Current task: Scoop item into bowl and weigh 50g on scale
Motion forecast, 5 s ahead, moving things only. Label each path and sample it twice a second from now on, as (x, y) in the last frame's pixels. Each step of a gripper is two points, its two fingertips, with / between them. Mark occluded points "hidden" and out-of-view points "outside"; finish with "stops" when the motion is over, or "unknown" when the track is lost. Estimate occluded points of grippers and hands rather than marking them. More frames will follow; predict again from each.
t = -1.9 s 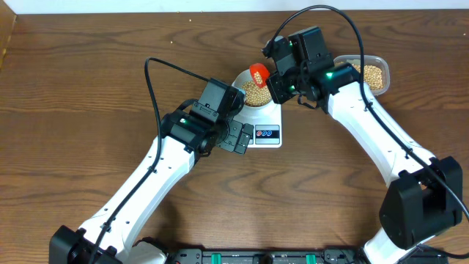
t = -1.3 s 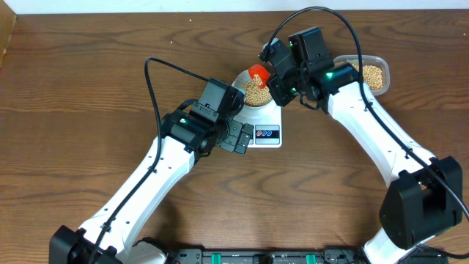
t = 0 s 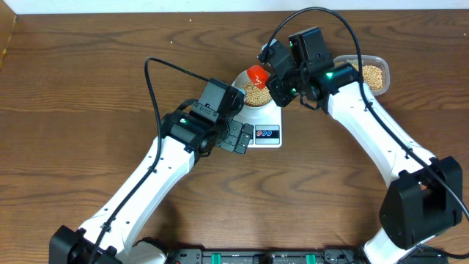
red measuring scoop: (262, 78) (262, 78) (262, 78) (261, 78) (260, 77) (272, 65) (333, 41) (352, 64) (356, 74) (353, 74) (357, 71)
robot's right gripper: (267, 84)/(267, 84) (267, 84)/(267, 84) (267, 83)/(267, 83) (267, 83)/(267, 83) (267, 83)/(267, 83) (267, 75)/(267, 75) (353, 53)/(353, 53) (364, 78)/(364, 78) (359, 77)/(359, 77) (352, 78)/(352, 78) (364, 75)/(364, 75)

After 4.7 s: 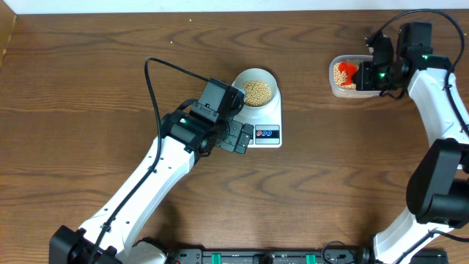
red measuring scoop: (353, 74) (361, 70) (356, 60) (302, 58) (287, 64) (273, 71) (258, 77) (261, 76) stops
robot's right gripper: (354, 78)/(354, 78) (366, 73)/(366, 73) (363, 65)/(363, 65) (310, 63)/(310, 63) (276, 76)/(276, 76) (268, 81)/(268, 81) (263, 83)/(263, 83) (262, 84)/(262, 84) (269, 80)/(269, 80) stops

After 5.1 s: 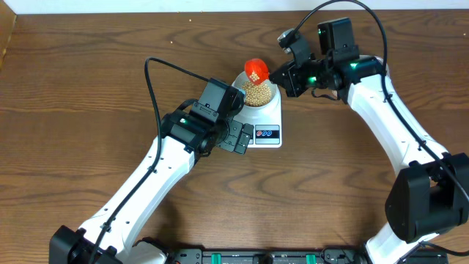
red measuring scoop: (262, 73) (295, 56) (320, 49) (332, 39) (373, 53) (372, 65) (361, 50) (350, 29) (304, 41) (276, 57) (265, 72)
robot's right gripper: (271, 77)/(271, 77) (311, 60)/(311, 60) (336, 57)/(336, 57) (340, 41)/(340, 41) (389, 64)/(389, 64) (373, 70)/(373, 70) (368, 68)/(368, 68) (346, 39)/(346, 39) (304, 54)/(304, 54) (287, 63)/(287, 63) (276, 76)/(276, 76)

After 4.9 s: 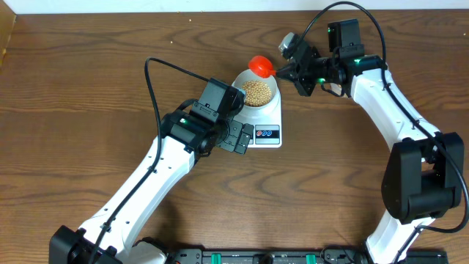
red measuring scoop: (267, 69) (264, 77) (265, 79) (264, 82) (262, 84) (261, 83) (265, 76) (266, 74) (265, 77) (263, 69) (299, 29)
robot's right gripper: (277, 74)/(277, 74) (274, 81)/(274, 81) (273, 84)/(273, 84) (272, 87)/(272, 87) (271, 88)/(271, 88) (271, 87)/(271, 87) (275, 79)/(275, 79) (278, 78)/(278, 78) (274, 81)/(274, 81) (274, 74)/(274, 74) (307, 38)/(307, 38)

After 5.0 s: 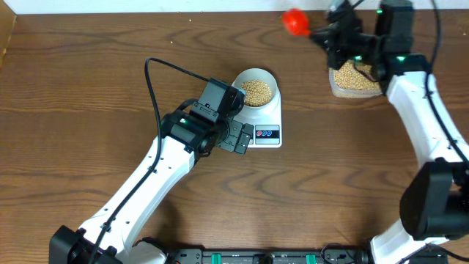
red measuring scoop: (302, 26) (373, 34) (375, 54) (368, 63) (366, 76) (366, 83) stops
robot's right gripper: (312, 35)/(312, 35) (375, 42)/(375, 42) (374, 59)/(374, 59) (369, 65)/(371, 67) (361, 70)/(375, 85) (354, 80)/(377, 105) (386, 55)/(420, 74) (405, 80)/(448, 99) (437, 125)/outside (406, 146)/(448, 162) (373, 144)/(409, 154)

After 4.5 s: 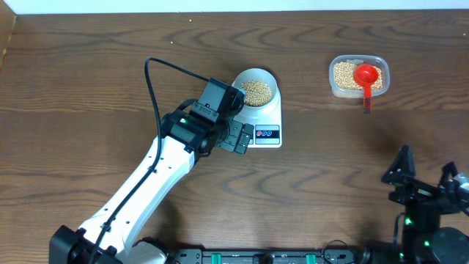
robot's left gripper: (212, 121)/(246, 135) (212, 121)/(246, 135) (212, 121)/(246, 135) (212, 121)/(246, 135) (212, 121)/(246, 135) (213, 117)/(247, 131) (202, 119)/(238, 134) (184, 146)/(220, 160) (173, 148)/(210, 160) (142, 147)/(182, 150) (142, 148)/(182, 150)
robot's right gripper: (406, 146)/(448, 162) (373, 144)/(409, 154) (365, 144)/(403, 149) stops

